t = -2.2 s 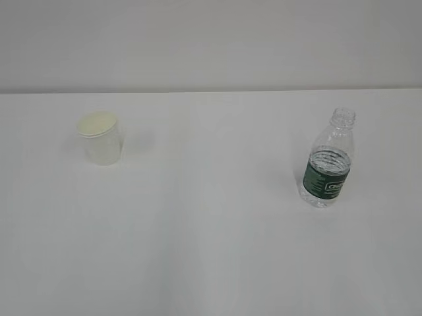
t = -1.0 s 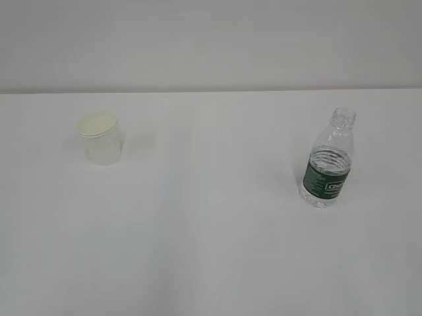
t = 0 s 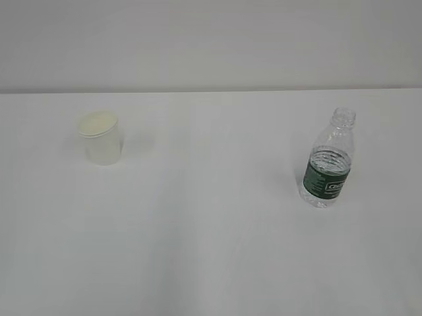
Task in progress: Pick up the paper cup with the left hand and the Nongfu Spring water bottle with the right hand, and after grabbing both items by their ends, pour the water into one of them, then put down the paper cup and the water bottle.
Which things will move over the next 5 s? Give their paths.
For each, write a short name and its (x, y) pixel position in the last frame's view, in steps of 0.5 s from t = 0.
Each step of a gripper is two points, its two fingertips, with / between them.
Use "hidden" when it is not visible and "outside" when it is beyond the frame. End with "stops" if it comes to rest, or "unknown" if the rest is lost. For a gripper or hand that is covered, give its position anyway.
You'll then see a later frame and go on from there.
robot's left gripper: outside outside outside outside outside outside outside/(25, 152) outside/(30, 182) (2, 188)/(34, 195) (6, 189)/(37, 196) (20, 201)/(50, 208)
robot's right gripper: outside outside outside outside outside outside (414, 140)/outside (410, 158)/outside (392, 188)/outside (380, 216)/(420, 210) (372, 215)/(411, 205)

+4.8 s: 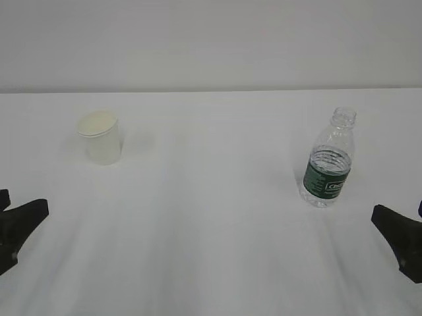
robot's left gripper: (9, 195)/(39, 202) (30, 198)/(59, 205) (43, 215)/(71, 223) (39, 213)/(67, 221) (27, 206)/(64, 213) (24, 203)/(62, 212) (34, 186)/(72, 195) (41, 183)/(77, 191) (51, 181)/(86, 189) stops
robot's right gripper: (375, 215)/(415, 208) (368, 217)/(407, 207) (357, 222)/(395, 210) (352, 229)/(389, 213) (350, 230)/(387, 213) (354, 224)/(391, 209) (342, 220)/(378, 207) (330, 213)/(364, 202) (320, 203)/(353, 192) (311, 196)/(341, 187) (306, 184)/(336, 175)

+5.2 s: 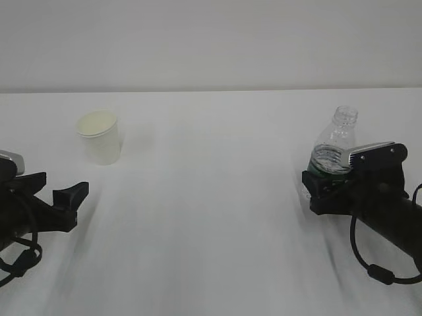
clear water bottle with green label: (330, 159) (331, 158) (331, 157) (331, 156) (332, 151) (332, 154) (332, 158) (333, 153) (336, 137) stops
robot's left gripper: (48, 180)/(83, 188) (48, 180)/(83, 188) (46, 180)/(81, 188) (46, 179)/(81, 187) (43, 182)/(79, 189) (63, 178)/(96, 185) (65, 178)/(97, 186) (65, 178)/(97, 186) (73, 171)/(104, 178) (88, 163)/(118, 168) (82, 142)/(111, 146)
robot's right gripper: (306, 179)/(336, 171) (301, 180)/(330, 174) (299, 176)/(328, 170) (301, 176)/(327, 170) (299, 171)/(324, 164) (306, 172)/(332, 164) (307, 174)/(332, 165) (306, 159)/(331, 150) (307, 147)/(333, 138) stops

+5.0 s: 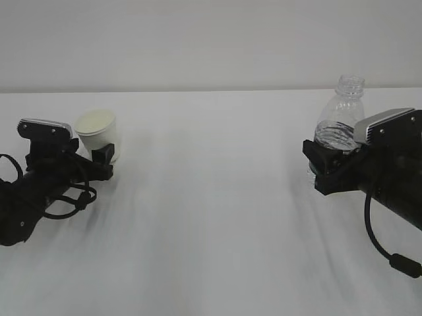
white paper cup: (98, 136) (99, 134) (100, 132) (101, 133) (103, 132) (107, 128) (138, 147) (180, 173) (210, 177) (237, 182) (247, 185)
clear water bottle with green label: (336, 134) (335, 134) (333, 135) (333, 136) (332, 136) (332, 136) (327, 139) (320, 144) (323, 137) (326, 132) (324, 132)
robot's left gripper: (82, 145)/(111, 149) (89, 142)/(117, 146) (95, 136)/(122, 140) (99, 138)/(123, 142) (103, 139)/(125, 143) (108, 128)/(130, 135) (147, 148)/(163, 162) (196, 180)/(208, 201) (231, 192)/(242, 217) (250, 182)/(261, 208) (256, 183)/(266, 211)
robot's right gripper: (306, 146)/(332, 136) (306, 147)/(332, 137) (304, 148)/(329, 138) (303, 148)/(328, 138) (303, 148)/(328, 138) (303, 148)/(328, 138) (298, 151)/(323, 140) (290, 161)/(312, 147) (290, 158)/(312, 140) (296, 152)/(317, 131) (295, 152)/(315, 126)

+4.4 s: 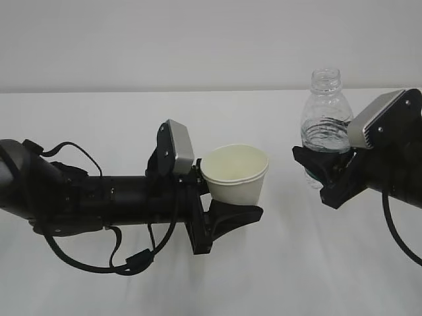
white paper cup: (235, 181) (245, 184) (255, 188) (255, 188) (256, 186) (260, 178) (259, 178) (260, 187) (248, 178) stops
clear water bottle with green label: (326, 132) (324, 132) (322, 132) (321, 134) (322, 134) (320, 115) stops
robot's left gripper: (246, 186)/(257, 212) (254, 181)/(265, 208) (266, 192)/(276, 221) (266, 192)/(276, 221) (267, 191)/(277, 220) (271, 181)/(281, 211) (269, 183)/(280, 212) (271, 191)/(280, 221) (258, 183)/(267, 210) stops
robot's right gripper: (296, 152)/(318, 132) (294, 154)/(315, 129) (296, 151)/(314, 123) (298, 153)/(313, 122) (300, 149)/(313, 117) (299, 130)/(312, 97) (297, 127)/(308, 93) stops

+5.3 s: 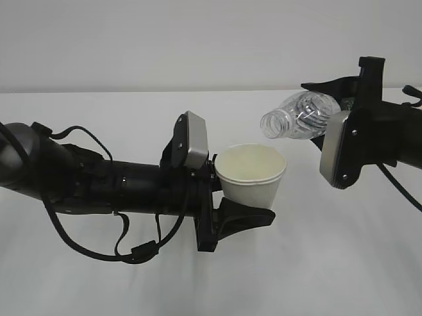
clear water bottle with green label: (318, 113) (317, 109) (316, 105) (315, 101) (315, 98) (315, 96) stops
robot's left gripper: (262, 187)/(271, 215) (262, 186)/(270, 215) (264, 185)/(272, 214) (264, 184)/(272, 213) (263, 180)/(272, 208) (262, 179)/(271, 206) (259, 180)/(269, 208) (265, 185)/(274, 213) (266, 183)/(276, 211) (264, 182)/(275, 209) (260, 182)/(272, 208)
robot's right gripper: (300, 123)/(305, 89) (300, 115)/(304, 81) (300, 112)/(304, 78) (301, 104)/(303, 71) (301, 102)/(303, 68) stops

